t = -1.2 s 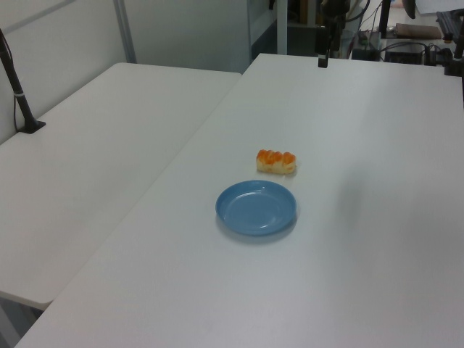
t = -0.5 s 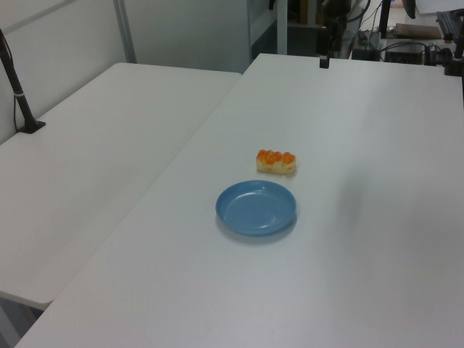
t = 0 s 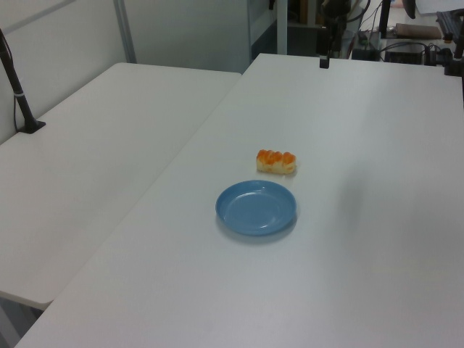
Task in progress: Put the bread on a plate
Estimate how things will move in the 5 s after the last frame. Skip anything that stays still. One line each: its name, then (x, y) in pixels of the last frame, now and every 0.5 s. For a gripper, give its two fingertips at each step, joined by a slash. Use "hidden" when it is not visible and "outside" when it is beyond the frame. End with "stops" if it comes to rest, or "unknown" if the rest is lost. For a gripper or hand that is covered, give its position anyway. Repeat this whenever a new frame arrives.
orange-topped bread roll: (276, 162) (276, 162) (276, 162) (276, 162) (276, 162) (276, 162) (277, 161) (278, 161) (274, 156) (267, 174) (260, 194)
gripper: (336, 52)/(325, 68) (336, 53)/(325, 69) (328, 60)/(317, 75) (316, 77)/(304, 93) (305, 105)/(294, 121) (292, 132)/(281, 149) (283, 148)/(272, 165) (281, 154)/(273, 167) (276, 153)/(270, 163) (268, 175)/(262, 187) (258, 191)/(250, 205)

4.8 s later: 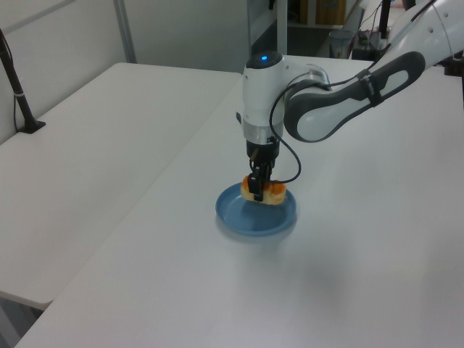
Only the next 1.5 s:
orange-topped bread roll: (263, 191) (255, 199) stops
gripper: (265, 187)/(258, 200) (257, 184)/(244, 203) (285, 119)/(273, 140) (335, 42)/(324, 58)

